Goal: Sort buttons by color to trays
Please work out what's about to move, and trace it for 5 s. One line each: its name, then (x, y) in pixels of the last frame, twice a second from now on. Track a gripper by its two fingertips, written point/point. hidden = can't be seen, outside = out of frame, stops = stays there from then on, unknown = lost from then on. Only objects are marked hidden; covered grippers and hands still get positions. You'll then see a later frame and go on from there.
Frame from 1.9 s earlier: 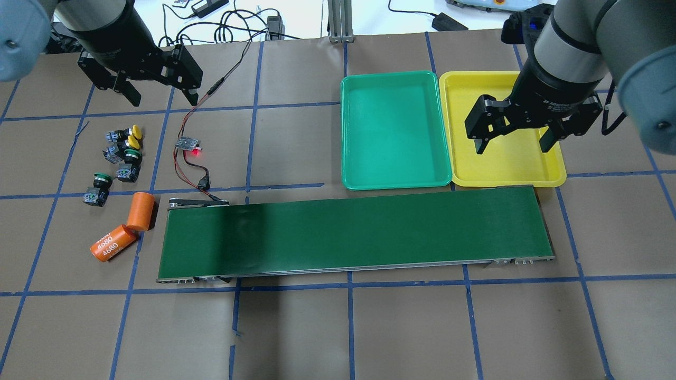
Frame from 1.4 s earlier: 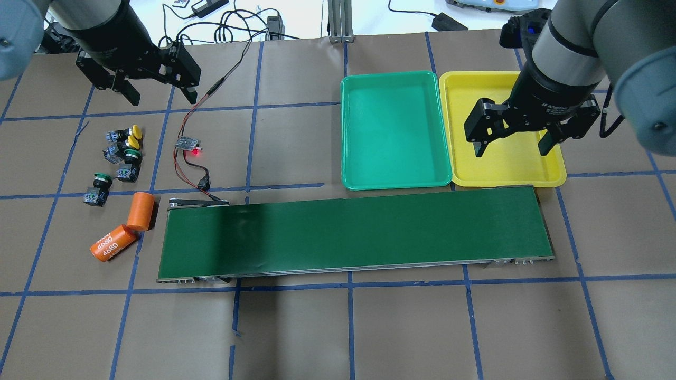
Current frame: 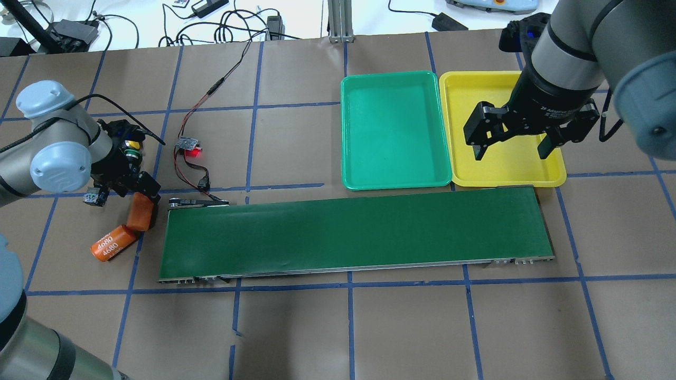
plain orange cylinder: (140, 211) (134, 216) (130, 198) (149, 189) (184, 202) (201, 224) (215, 234) (223, 234) (232, 234) (242, 234) (250, 234)
robot's left gripper: (126, 194)/(156, 200) (131, 206)/(154, 210) (126, 194)/(142, 197) (163, 181)/(177, 192) (195, 197)/(201, 215) (208, 215)/(214, 233) (197, 202)/(216, 232) (129, 169)/(153, 191) (100, 176)/(124, 192) (106, 222)/(129, 238) (106, 239)/(126, 254)
robot's right gripper: (479, 155)/(538, 154) (479, 155)/(539, 154) (480, 155)/(539, 154) (481, 155)/(539, 154) (481, 154)/(540, 153) (482, 151)/(541, 151) (484, 149)/(544, 149) (486, 150)/(546, 150) (487, 149)/(548, 149) (491, 149)/(552, 149) (493, 162)/(554, 161)

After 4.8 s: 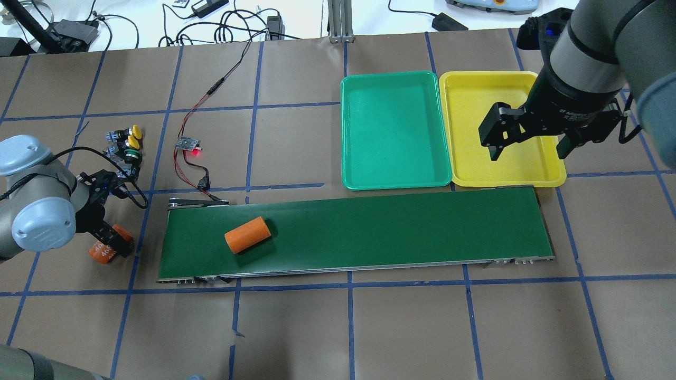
plain orange cylinder: (247, 234) (257, 233) (265, 233) (274, 233) (283, 232) (292, 232) (302, 231) (311, 231) (320, 230) (330, 229) (339, 229)
orange cylinder marked 4680: (110, 245) (110, 238) (151, 219) (184, 225) (212, 239) (224, 243) (231, 239) (239, 238) (248, 236) (256, 234) (265, 233)
green push button: (98, 190) (98, 190) hidden hidden hidden (98, 190) (98, 190) (98, 190) (102, 188) (141, 203) (190, 228)
robot's left gripper: (107, 237)/(129, 253) (111, 236)/(124, 245) (145, 212)/(156, 226) (189, 220)/(199, 237) (174, 198)/(197, 226) (101, 169)/(131, 185) (64, 177)/(97, 180) (83, 192)/(115, 189) (93, 190)/(107, 189) (137, 196)/(154, 194) (187, 233)/(204, 230)
robot's right gripper: (495, 153)/(557, 152) (489, 177)/(548, 176) (487, 183)/(546, 183) stops

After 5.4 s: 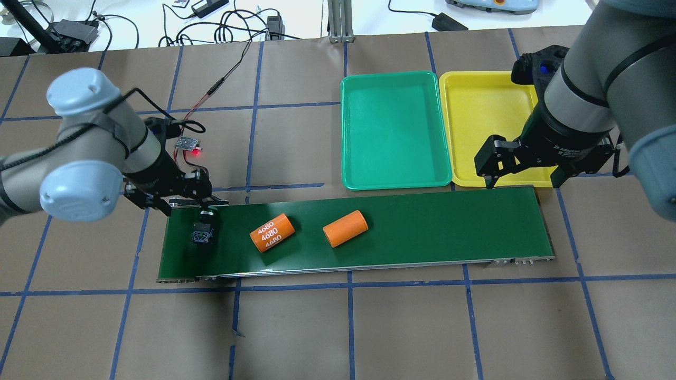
plain orange cylinder: (345, 228) (353, 228) (362, 227) (371, 227) (379, 226) (387, 226) (396, 226) (404, 225) (410, 224) (420, 223) (431, 223)
orange cylinder marked 4680: (272, 233) (280, 232) (289, 232) (298, 231) (306, 231) (314, 230) (322, 229) (331, 229) (337, 228) (346, 228) (357, 227)
green push button: (204, 226) (213, 226) (221, 225) (229, 225) (237, 224) (245, 224) (254, 224) (262, 223) (268, 223) (277, 222) (287, 221)
green push button: hidden (129, 166) (129, 166) (131, 167) (142, 173) (152, 178) (183, 201) (209, 226) (215, 227) (225, 227) (235, 226)
robot's left gripper: (174, 213)/(205, 207) (126, 157)/(165, 149) (104, 159)/(138, 151) (110, 169)/(139, 163) (124, 171)/(140, 168) (146, 182)/(161, 178) (180, 209)/(197, 204) (196, 233)/(222, 225) (149, 182)/(189, 171) (108, 142)/(142, 140) (99, 146)/(123, 155)

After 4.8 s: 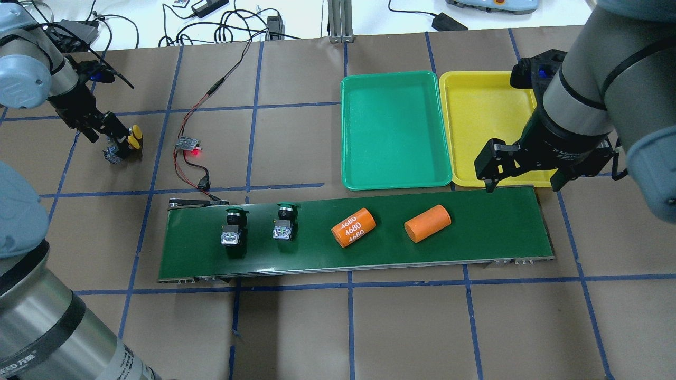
plain orange cylinder: (428, 223) (437, 223) (445, 222) (453, 221) (461, 221) (469, 220) (477, 218) (484, 216) (490, 214) (501, 213) (510, 213)
orange cylinder marked 4680: (354, 227) (363, 227) (371, 226) (379, 226) (387, 225) (394, 225) (403, 224) (411, 223) (418, 222) (429, 222) (438, 221)
green push button: (284, 222) (293, 221) (301, 220) (309, 219) (317, 219) (325, 219) (333, 218) (341, 218) (348, 217) (358, 216) (367, 216)
green push button: (232, 227) (241, 226) (250, 226) (257, 226) (265, 225) (273, 225) (281, 224) (290, 224) (297, 224) (307, 223) (315, 221)
yellow push button: (120, 149) (121, 150) (126, 153) (138, 164) (156, 181) (175, 199) (192, 209) (208, 218) (216, 219) (226, 218) (235, 218)
robot's left gripper: (97, 141)/(125, 148) (102, 144)/(122, 157) (112, 149)/(127, 160) (123, 169)/(132, 170) (142, 187)/(154, 185) (176, 212)/(190, 209) (193, 227)/(208, 224) (160, 206)/(200, 199) (109, 131)/(144, 134) (110, 117)/(132, 129) (117, 134)/(135, 146)
robot's right gripper: (490, 186)/(550, 186) (490, 186)/(550, 185) (489, 186)/(548, 185) (487, 182)/(547, 182) (481, 158)/(537, 157) (475, 150)/(530, 149) (473, 157)/(527, 157) (472, 165)/(525, 164) stops

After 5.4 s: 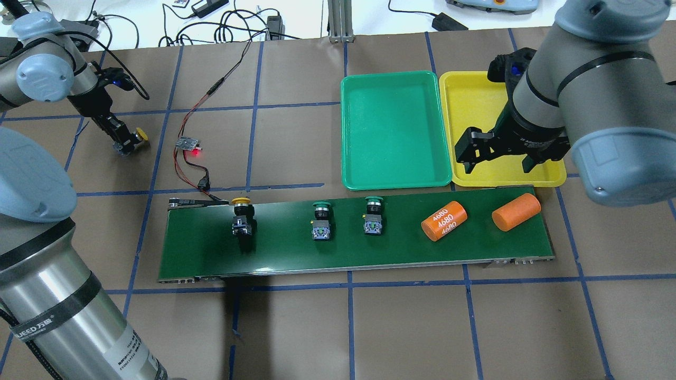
plain orange cylinder: (517, 212) (522, 211) (532, 211) hidden hidden hidden hidden hidden hidden (583, 192) (583, 192)
orange cylinder marked 4680: (445, 221) (449, 220) (459, 220) (468, 220) (475, 220) hidden hidden hidden hidden (518, 213) (524, 206)
green push button: (373, 215) (378, 215) (388, 215) (397, 214) (404, 214) (414, 213) (421, 213) (424, 209) (424, 171) (423, 142) (416, 155)
green push button: (321, 221) (326, 221) (336, 220) (346, 219) (352, 219) (362, 218) (372, 218) (378, 217) (386, 217) (394, 216) (406, 215)
yellow push button: (241, 217) (246, 217) (255, 216) (265, 215) (272, 215) (281, 215) (292, 215) (298, 214) (305, 214) (314, 213) (325, 212)
yellow push button: (130, 141) (125, 140) (153, 169) (185, 202) (199, 220) (213, 234) (223, 235) (229, 234) (237, 234) (246, 233) (257, 232)
robot's left gripper: (121, 145)/(131, 150) (118, 149)/(131, 149) (153, 178)/(172, 174) (186, 221)/(206, 216) (199, 242)/(218, 237) (192, 231)/(223, 222) (176, 189)/(219, 176) (163, 142)/(212, 130) (156, 137)/(208, 125) (147, 134)/(200, 122) (144, 129)/(196, 119)
robot's right gripper: (469, 167)/(523, 167) (467, 175)/(520, 175) (437, 184)/(486, 185) (412, 199)/(459, 201) (403, 214)/(446, 218) (400, 219)/(442, 222) (403, 217)/(436, 219) (412, 210)/(431, 212) (421, 156)/(440, 156) (409, 143)/(427, 142) (402, 148)/(438, 147)

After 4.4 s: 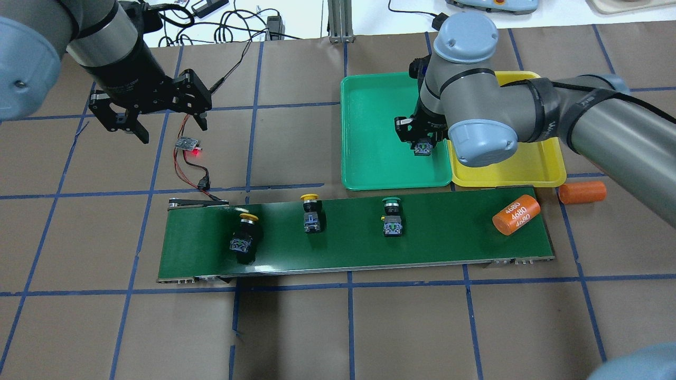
orange cylinder marked 4680: (517, 214) (523, 207) (528, 202) (533, 197) (543, 195) (572, 210) (578, 227) stops
green push button: (424, 139) (417, 152) (415, 157) stops
green push button: (392, 216) (404, 216) (414, 215) (423, 215) (431, 213) (425, 187) (398, 147) (372, 148) (355, 144) stops
yellow push button: (312, 213) (323, 212) (333, 212) (341, 211) (350, 211) (361, 210) (372, 210) (380, 209) (389, 208) (397, 208) (403, 208)
yellow push button: (244, 233) (255, 233) (265, 232) (274, 232) (283, 231) (295, 231) (305, 230) (314, 230) (323, 229) (331, 228) (337, 228)
robot's right gripper: (410, 142)/(428, 142) (402, 147)/(435, 145) (408, 168)/(451, 167) (406, 204)/(448, 205) (418, 213)/(444, 213) (419, 182)/(437, 182) (390, 140)/(408, 141) (368, 138)/(395, 138) (385, 161)/(425, 161) (393, 192)/(435, 194) (395, 207)/(436, 208)

